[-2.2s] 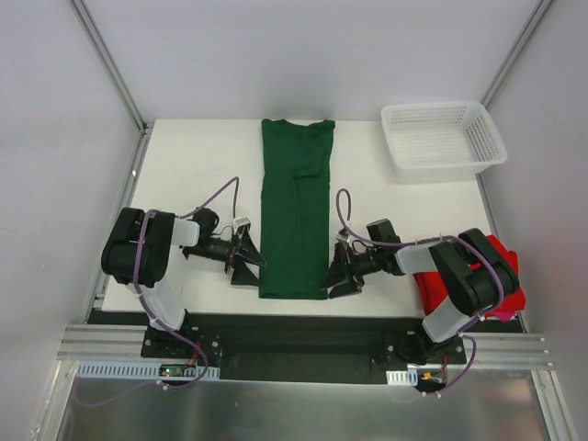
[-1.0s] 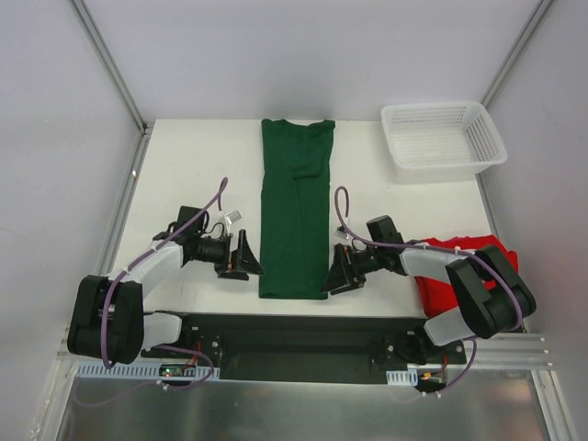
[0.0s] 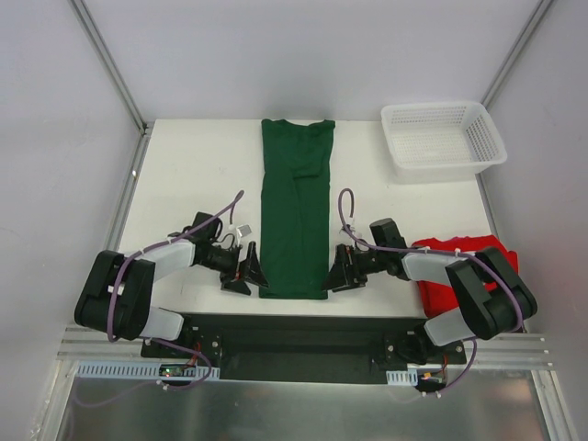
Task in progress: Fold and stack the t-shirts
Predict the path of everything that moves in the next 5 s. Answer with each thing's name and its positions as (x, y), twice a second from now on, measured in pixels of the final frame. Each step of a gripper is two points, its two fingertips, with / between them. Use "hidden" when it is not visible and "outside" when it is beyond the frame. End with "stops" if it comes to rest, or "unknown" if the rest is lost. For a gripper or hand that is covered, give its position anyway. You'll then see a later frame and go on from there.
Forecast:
robot's right gripper: (320, 288)/(332, 289) (319, 289)/(330, 291) (318, 288)/(328, 291) (315, 288)/(326, 292) (314, 289)/(324, 293) (316, 291)/(325, 294) (318, 292)/(326, 294) (318, 289)/(324, 291) (316, 295)/(321, 295) stops

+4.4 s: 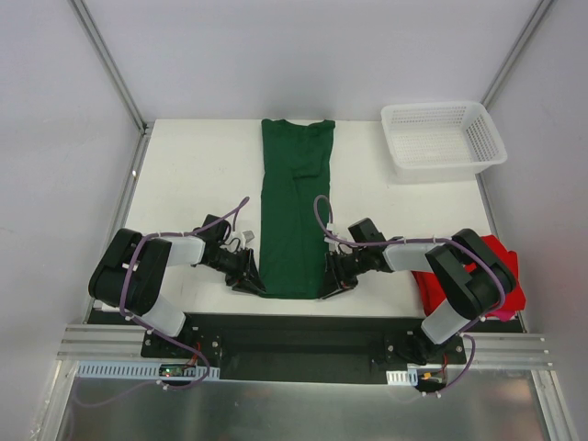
green t-shirt: (296, 209) (296, 209) (296, 211) (297, 217) (299, 220) (300, 220) (300, 218) (300, 211) (300, 204) (300, 199) (300, 196)
robot's left gripper: (262, 291)/(266, 289) (263, 290)/(263, 290) (264, 293)/(265, 292) (267, 300)/(268, 300) (266, 305)/(267, 304) (268, 300)/(269, 300) (270, 293)/(271, 293) (268, 274)/(268, 274) (271, 257)/(271, 257) (270, 242)/(270, 241) (270, 232)/(271, 232)
robot's right gripper: (317, 296)/(321, 296) (319, 295)/(319, 295) (317, 300)/(317, 300) (319, 305)/(319, 305) (324, 313)/(324, 313) (328, 313)/(328, 313) (329, 302)/(329, 302) (331, 283)/(331, 283) (332, 280)/(332, 280) (331, 270)/(331, 270) (332, 259)/(332, 259)

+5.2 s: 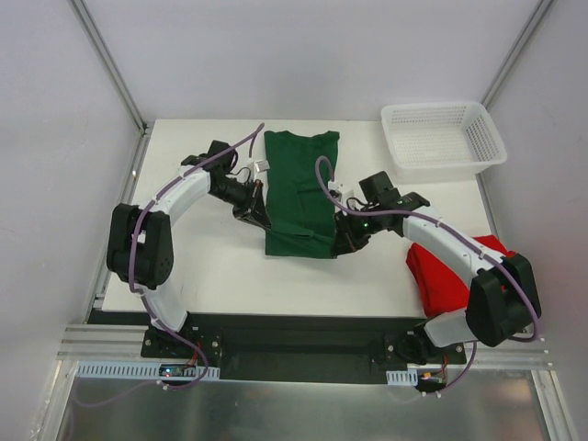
robot's left gripper: (271, 226)/(271, 226) (274, 215)/(274, 215) (275, 211)/(276, 210) (276, 204)/(277, 204) (277, 204)/(278, 203) (278, 201)/(279, 201) (274, 201)/(275, 201) (273, 195)/(274, 195) stops
robot's right gripper: (332, 253)/(332, 253) (334, 238)/(334, 238) (334, 231)/(334, 231) (333, 224)/(333, 224) (332, 220)/(332, 220) (332, 215)/(332, 215) (332, 211)/(332, 211) (331, 204)/(331, 204) stops

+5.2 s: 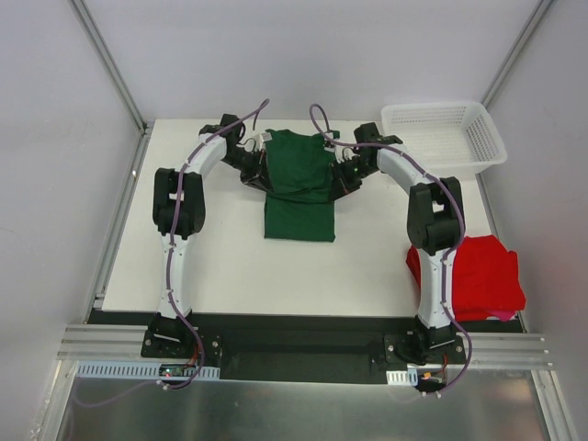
robot's left gripper: (273, 191)/(273, 190) (273, 190)/(273, 190) (273, 183)/(274, 183) (272, 182)/(273, 181) (272, 177)/(273, 177) (264, 180)/(282, 178) (265, 189)/(284, 187) (258, 223)/(277, 217) (257, 220)/(274, 209) (265, 230)/(277, 215) (266, 228)/(278, 213)
robot's right gripper: (330, 200)/(330, 200) (330, 200)/(330, 200) (330, 198)/(330, 198) (330, 189)/(330, 189) (329, 186)/(329, 186) (324, 190)/(338, 182) (323, 195)/(339, 185) (323, 226)/(339, 223) (319, 223)/(334, 227) (316, 228)/(330, 237) (318, 227)/(332, 234)

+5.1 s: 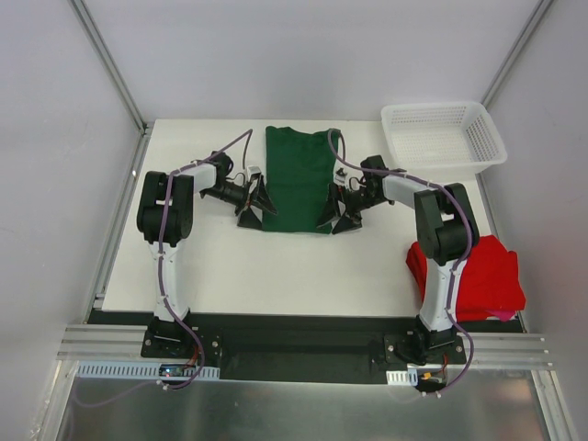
robot's left gripper: (265, 227)/(278, 212) (265, 224)/(279, 210) (271, 225)/(284, 212) (270, 229)/(284, 215) (270, 231)/(282, 219) (269, 232)/(282, 220) (269, 232)/(282, 220) (272, 226)/(279, 219) (274, 227)/(281, 220) (273, 231)/(281, 224) (276, 230)/(276, 229)

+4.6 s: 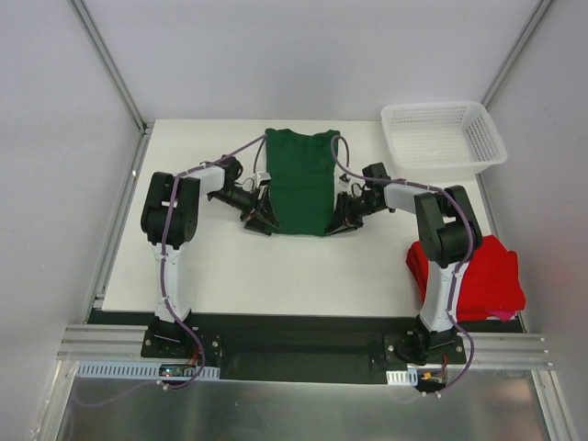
green t-shirt: (300, 183) (300, 182) (301, 182) (302, 188) (302, 205) (300, 222) (300, 225) (301, 218) (301, 215) (300, 211) (300, 207)
robot's left gripper: (273, 232)/(280, 226) (276, 228)/(276, 228) (275, 230)/(275, 230) (272, 227)/(272, 227) (267, 246)/(267, 245) (264, 269)/(265, 269) (264, 263)/(264, 263) (267, 237)/(267, 237) (269, 218)/(269, 219) (268, 202)/(268, 202) (268, 193)/(268, 194)
robot's right gripper: (326, 232)/(328, 233) (326, 231)/(326, 231) (329, 231)/(330, 231) (336, 226)/(336, 227) (340, 243)/(340, 243) (343, 261)/(343, 261) (342, 257)/(342, 257) (342, 235)/(342, 235) (343, 220)/(343, 219) (339, 203)/(339, 202) (339, 194)/(339, 194)

